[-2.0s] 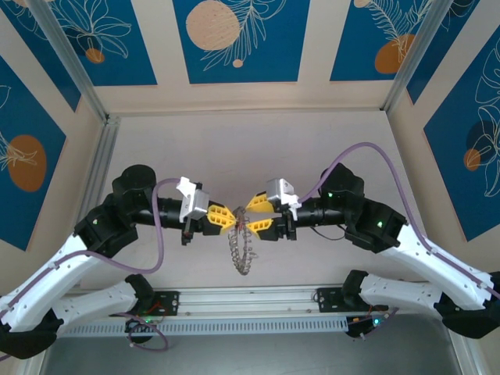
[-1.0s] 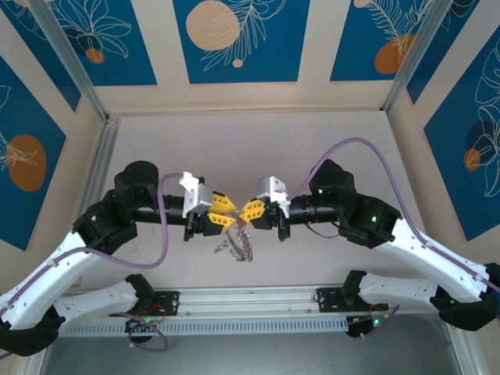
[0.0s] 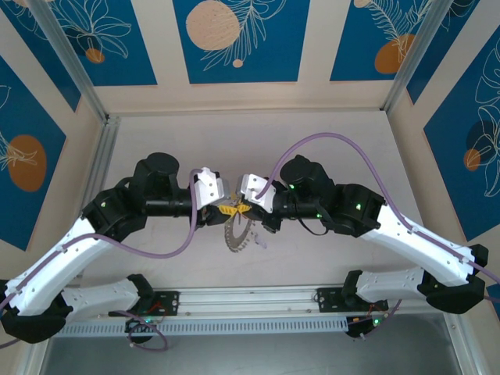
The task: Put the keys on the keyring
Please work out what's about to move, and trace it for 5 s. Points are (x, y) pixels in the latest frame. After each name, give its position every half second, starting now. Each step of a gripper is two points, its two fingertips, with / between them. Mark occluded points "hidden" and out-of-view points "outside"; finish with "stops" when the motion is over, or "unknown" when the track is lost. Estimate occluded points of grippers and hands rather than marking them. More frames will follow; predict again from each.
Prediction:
metal disc with keyrings: (238, 223) (236, 225) (237, 232) (235, 236) (233, 239) (237, 235) (244, 234) (245, 234) (244, 229) (235, 219) (231, 222)
key with lilac tag: (259, 241) (250, 232) (245, 243) (235, 250) (231, 256) (232, 250) (256, 246) (256, 245) (249, 241) (230, 236) (233, 240)
robot's left gripper: (234, 198)/(236, 210) (235, 207)/(235, 207) (235, 218)/(235, 218) (237, 219)/(237, 220) (238, 219)/(238, 220) (238, 217)/(238, 217) (237, 223)/(237, 224) (239, 223)/(239, 223) (237, 212)/(237, 220) (231, 202)/(233, 215) (232, 201)/(234, 214)
robot's right gripper: (240, 207)/(240, 207) (240, 209)/(240, 208) (241, 221)/(241, 221) (242, 219)/(242, 219) (239, 222)/(239, 222) (247, 226)/(247, 216) (251, 221)/(252, 209) (240, 229)/(239, 221) (241, 216)/(241, 216) (239, 204)/(239, 204) (238, 213)/(238, 213)

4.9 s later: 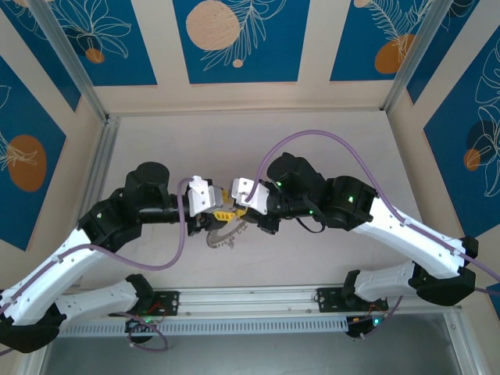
metal disc with keyrings: (230, 221) (235, 223) (237, 232) (235, 236) (232, 239) (231, 244) (229, 249) (227, 249) (231, 245) (236, 240) (237, 237)
key with red tag: (241, 218) (241, 223) (241, 223) (240, 224) (239, 225) (240, 226) (241, 228) stops
key with lilac tag: (230, 241) (243, 237) (244, 247) (234, 251) (225, 255) (215, 260) (213, 267) (210, 268) (220, 261) (230, 254) (232, 250)
robot's left gripper: (233, 201)/(234, 214) (235, 206)/(236, 213) (236, 213)/(236, 213) (235, 218)/(235, 218) (236, 219)/(236, 219) stops
robot's right gripper: (238, 211)/(238, 211) (240, 214)/(240, 214) (241, 219)/(241, 211) (241, 220)/(241, 220) (240, 222)/(240, 222) (237, 220)/(237, 220) (236, 226)/(236, 226) (235, 230)/(234, 228) (247, 225)/(247, 209) (240, 226)/(240, 214) (242, 234)/(241, 219)

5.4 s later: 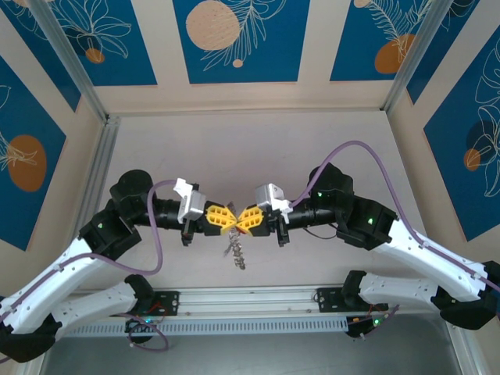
metal disc with keyrings: (236, 236) (242, 232) (239, 233) (234, 228) (234, 231) (240, 238) (237, 233) (232, 226) (229, 223) (231, 228) (232, 233)
key with red tag: (241, 230) (241, 219) (238, 219) (237, 220) (238, 227) (239, 227) (240, 228) (242, 229) (243, 229) (241, 225) (240, 221)
key with lilac tag: (229, 249) (243, 253) (242, 260) (220, 241) (233, 246) (257, 254) (250, 250) (238, 244) (229, 241) (231, 245) (232, 248)
second key with red tag: hidden hidden hidden hidden (221, 208) hidden hidden hidden (224, 198) hidden hidden
robot's left gripper: (236, 222)/(236, 222) (227, 204)/(229, 216) (228, 204)/(230, 216) (231, 211)/(231, 212) (233, 218)/(233, 219) (236, 218)/(236, 219) (238, 218)/(238, 219) (237, 215)/(237, 216) (236, 213)/(236, 213) (234, 209)/(234, 209) (232, 207)/(232, 207)
robot's right gripper: (237, 225)/(237, 225) (240, 210)/(240, 210) (236, 215)/(236, 215) (235, 214)/(235, 214) (237, 222)/(237, 219) (239, 222)/(239, 220) (239, 224)/(239, 221) (239, 229)/(239, 220) (237, 223)/(237, 220) (239, 223)/(240, 217) (243, 221)/(244, 217)

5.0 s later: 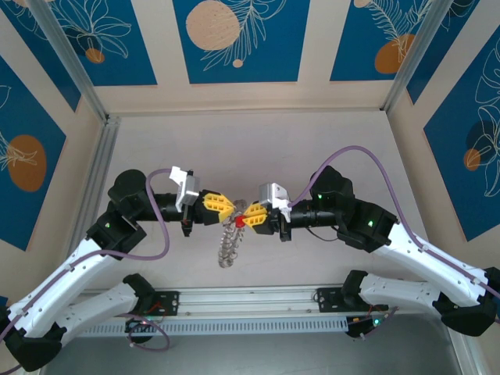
metal disc with keyrings: (232, 234) (232, 223) (226, 212) (224, 210) (232, 228) (228, 227) (237, 220) (241, 213) (238, 207) (241, 208) (246, 210)
key with red tag: (240, 221) (238, 221) (232, 217) (230, 216) (237, 215) (236, 212) (243, 207) (245, 199) (243, 186) (249, 196) (259, 212)
key with lilac tag: (232, 248) (230, 239) (212, 227) (211, 227) (237, 248) (230, 246) (241, 237) (246, 228) (239, 220) (238, 213) (240, 207)
robot's left gripper: (232, 206)/(232, 207) (232, 206)/(232, 206) (232, 204)/(232, 205) (230, 203)/(230, 203) (229, 202)/(229, 202) (229, 201)/(229, 202) (228, 200)/(228, 200) (234, 198)/(234, 199) (225, 191)/(232, 202) (195, 186)/(209, 195) (194, 187)/(209, 195)
robot's right gripper: (244, 221)/(244, 217) (242, 221)/(242, 217) (235, 217)/(235, 217) (233, 216)/(233, 216) (238, 225)/(238, 210) (233, 219)/(233, 213) (242, 210)/(242, 210) (245, 200)/(245, 200) (248, 188)/(248, 188) (231, 185)/(231, 185) (249, 202)/(249, 202)

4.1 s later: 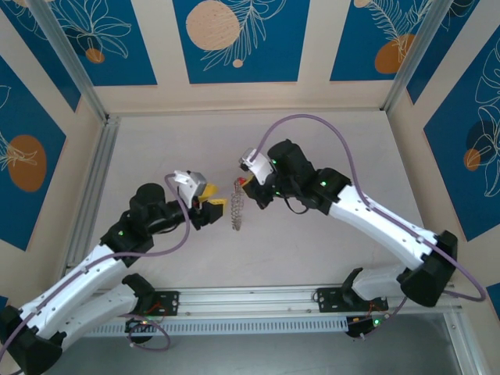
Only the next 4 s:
metal disc with keyrings: (237, 205) (242, 208) (247, 211) (252, 213) stops
key with red tag: (242, 183) (251, 199) (260, 216) (270, 232) stops
key with lilac tag: (237, 219) (239, 212) (240, 205) (242, 198) stops
second key with red tag: (237, 186) hidden hidden hidden (273, 214) stops
robot's left gripper: (217, 188)/(227, 199) (192, 186)/(207, 194) (195, 186)/(210, 194) (195, 185)/(209, 193) (195, 188)/(210, 197) (191, 190)/(216, 202) (149, 180)/(178, 177) (137, 179)/(165, 176) (146, 180)/(173, 180)
robot's right gripper: (244, 186)/(244, 186) (231, 184)/(231, 184) (254, 211)/(254, 211) (269, 232)/(270, 232) (273, 214)/(278, 215) (276, 189)/(300, 186) (322, 180)/(349, 182) (322, 179)/(347, 180) (319, 173)/(344, 175)

